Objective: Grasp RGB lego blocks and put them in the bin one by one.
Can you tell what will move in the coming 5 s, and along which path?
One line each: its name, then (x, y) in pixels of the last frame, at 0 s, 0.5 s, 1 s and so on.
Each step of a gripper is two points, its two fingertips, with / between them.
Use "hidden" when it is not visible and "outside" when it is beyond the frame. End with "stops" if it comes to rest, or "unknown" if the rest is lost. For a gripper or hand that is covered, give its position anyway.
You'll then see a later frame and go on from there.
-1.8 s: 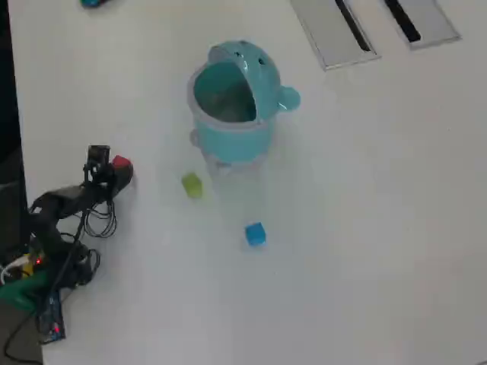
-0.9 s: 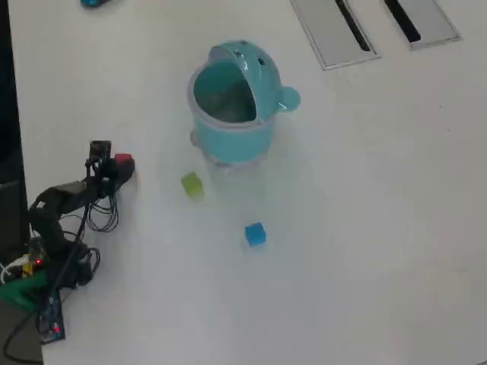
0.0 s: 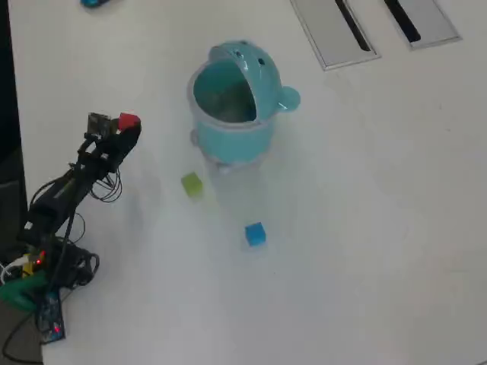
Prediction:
red block: (129, 122) (145, 94) (168, 78) (186, 81) (203, 83) (221, 86) hidden hidden hidden hidden hidden
gripper: (123, 117)/(134, 119) (138, 88)/(149, 92) (161, 71)/(172, 77) (180, 66)/(191, 73) (201, 67)/(211, 76) (216, 75)/(226, 83) (215, 73)/(228, 84) (203, 71)/(217, 83) (191, 89)/(205, 102) (196, 113)/(209, 126) (196, 145)/(207, 158)

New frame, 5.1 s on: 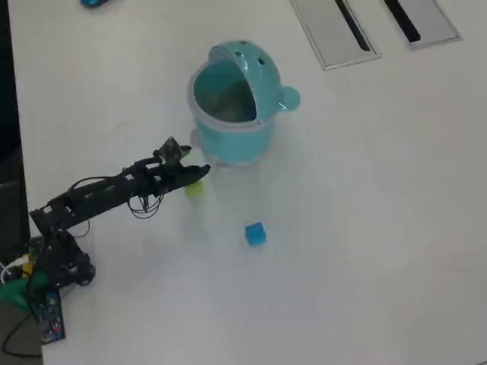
green block: (192, 184) (192, 184) (192, 184) (193, 185) (197, 174) (202, 161) (206, 148) (204, 124) (202, 99) (203, 88) (204, 84)
gripper: (195, 149)/(206, 162) (192, 163)/(203, 176) (191, 171)/(201, 183) (189, 177)/(200, 190) (192, 181)/(200, 191) (202, 170)/(209, 179) (207, 139)/(214, 148) (208, 119)/(216, 128) (199, 84)/(209, 93) (202, 79)/(212, 88) (202, 72)/(211, 80)

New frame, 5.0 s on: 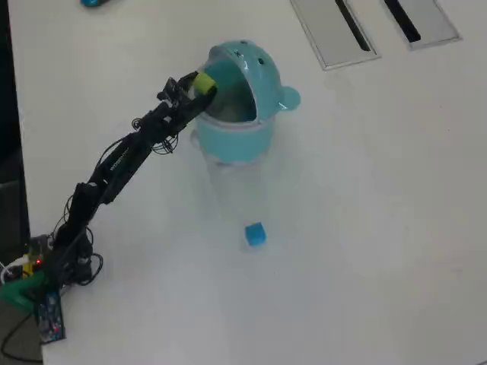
green block: (204, 84) (226, 108) (235, 117) stops
blue block: (255, 233) (255, 233) (255, 233) (255, 233) (255, 233) (255, 233) (255, 234) (256, 234) (256, 234) (248, 208) (238, 175)
gripper: (202, 72)/(211, 80) (201, 71)/(215, 82) (223, 93)/(236, 108) (225, 145)/(235, 158) (227, 180)/(235, 194) (241, 210)/(249, 224) (257, 222)/(264, 237) (255, 225)/(262, 240) (255, 227)/(260, 240) (255, 223)/(259, 233) (254, 182)/(258, 193)

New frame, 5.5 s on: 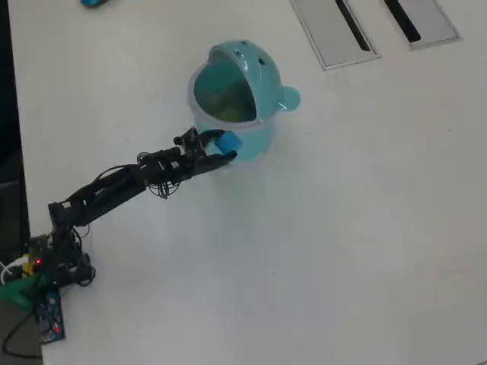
blue block: (228, 142) (216, 114) (204, 85) (197, 68) hidden hidden (220, 116) stops
gripper: (229, 131)/(235, 143) (181, 82)/(191, 92) (179, 66)/(190, 75) (199, 64)/(210, 72) (205, 71)/(219, 82) (205, 69)/(219, 81) (204, 76)/(217, 89) (204, 92)/(217, 107) (199, 124)/(209, 143) (194, 147)/(202, 166) (188, 163)/(196, 182)

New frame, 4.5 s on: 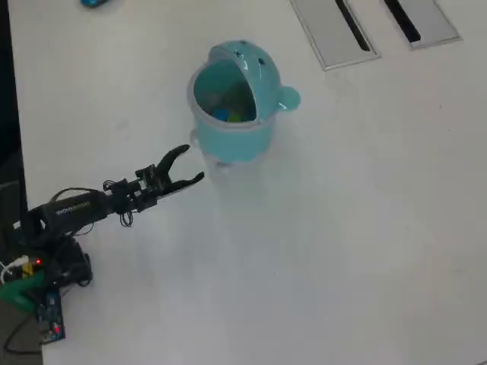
gripper: (194, 147)/(202, 166) (188, 163)/(196, 182) (180, 180)/(186, 199) (170, 194)/(175, 213) (165, 208)/(166, 226) (161, 217)/(161, 233) (161, 229)/(156, 243) (158, 236)/(150, 247) stops

